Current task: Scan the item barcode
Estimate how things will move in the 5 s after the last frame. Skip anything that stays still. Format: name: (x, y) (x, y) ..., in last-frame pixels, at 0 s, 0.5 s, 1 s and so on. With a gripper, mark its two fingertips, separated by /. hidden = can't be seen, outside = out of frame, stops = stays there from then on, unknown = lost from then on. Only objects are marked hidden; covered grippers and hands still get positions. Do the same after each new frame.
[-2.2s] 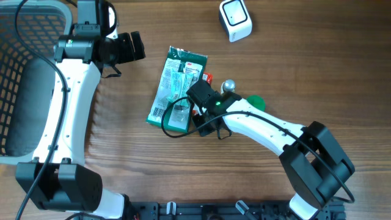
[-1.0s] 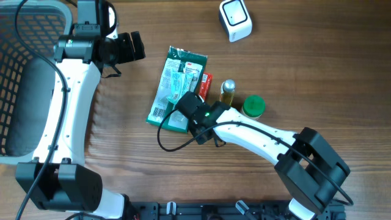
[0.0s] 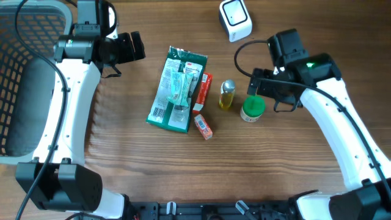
green-lidded jar: (252, 109) (252, 109) (252, 109) (253, 109) (258, 112) (266, 115) (267, 116) (267, 116) (267, 116) (265, 116) (262, 118)
robot's right gripper: (254, 87)/(286, 96) (246, 95)/(275, 106) (243, 102)/(268, 112) (244, 103)/(266, 111) (250, 109)/(269, 111) (256, 112)/(276, 113) (257, 105)/(288, 107) (253, 114)/(282, 116) (252, 116)/(279, 119) (252, 117)/(277, 119) (254, 118)/(275, 120)

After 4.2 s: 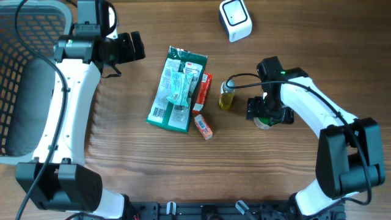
green-lidded jar: (267, 116) (264, 117) (260, 119) (249, 128) (232, 131) (231, 134) (229, 134) (234, 130) (249, 115) hidden hidden
robot's right gripper: (252, 118)/(278, 121) (252, 117)/(277, 120) (255, 119)/(274, 122) (237, 128)/(255, 133) (222, 127)/(236, 141) (220, 128)/(234, 145) (219, 127)/(232, 145) (224, 130)/(239, 145) (239, 115)/(256, 123) (250, 90)/(269, 92) (263, 33)/(287, 29)

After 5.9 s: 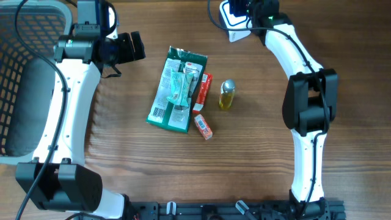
green-lidded jar: hidden hidden hidden (257, 5) (278, 54) (299, 100) (303, 102) stops
robot's right gripper: outside (225, 0)/outside (225, 3)/(241, 1) (241, 3)/(259, 2) (273, 78)/(293, 82) (288, 99)/(306, 107) (288, 98)/(315, 109) (251, 69)/(282, 75) (214, 80)/(244, 84) (216, 86)/(246, 88) (215, 84)/(245, 86)

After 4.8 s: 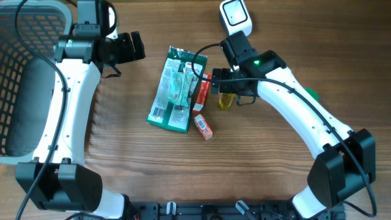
yellow bottle with silver cap: (227, 95) (227, 95) (227, 95) (227, 95) (227, 95) (221, 107) (216, 118) (210, 130) (201, 141) (195, 149) (194, 148)
robot's right gripper: (216, 85)/(245, 88) (215, 85)/(245, 85) (217, 85)/(239, 85) (217, 86)/(237, 86) (220, 88)/(237, 88) (224, 87)/(234, 88) (240, 90)/(245, 91) (215, 118)/(217, 116) (203, 130)/(204, 127) (201, 133)/(201, 130) (201, 133)/(201, 130)

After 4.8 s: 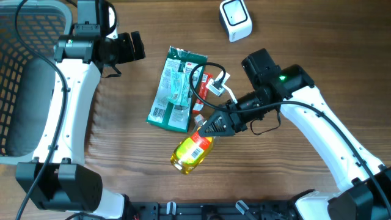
yellow bottle with silver cap: (195, 149) (194, 147) (207, 128) (232, 87) hidden (244, 4) (244, 4) (245, 6) (267, 28) (290, 49) (312, 70)
robot's right gripper: (201, 133)/(201, 130) (200, 131)/(200, 128) (208, 115)/(215, 114) (231, 75)/(243, 73) (232, 26)/(243, 20) (229, 4)/outside (229, 3)/outside (232, 10)/(238, 2) (321, 4)/(336, 4) (312, 49)/(323, 52) (302, 63)/(327, 66)

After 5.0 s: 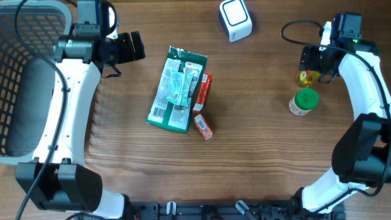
small red and white packet: (203, 126) (203, 126) (203, 126) (203, 126) (203, 126) (203, 126) (203, 126) (203, 127) (200, 129) (195, 135) (194, 135)
robot's right gripper: (302, 63)/(327, 66) (308, 47)/(343, 50) (213, 92)/(240, 89) (206, 99)/(230, 104) (209, 100)/(227, 103) (216, 98)/(217, 98) (202, 116)/(202, 116) (211, 114)/(211, 114) (201, 128)/(202, 128) (197, 129)/(208, 128) (199, 134)/(204, 134)

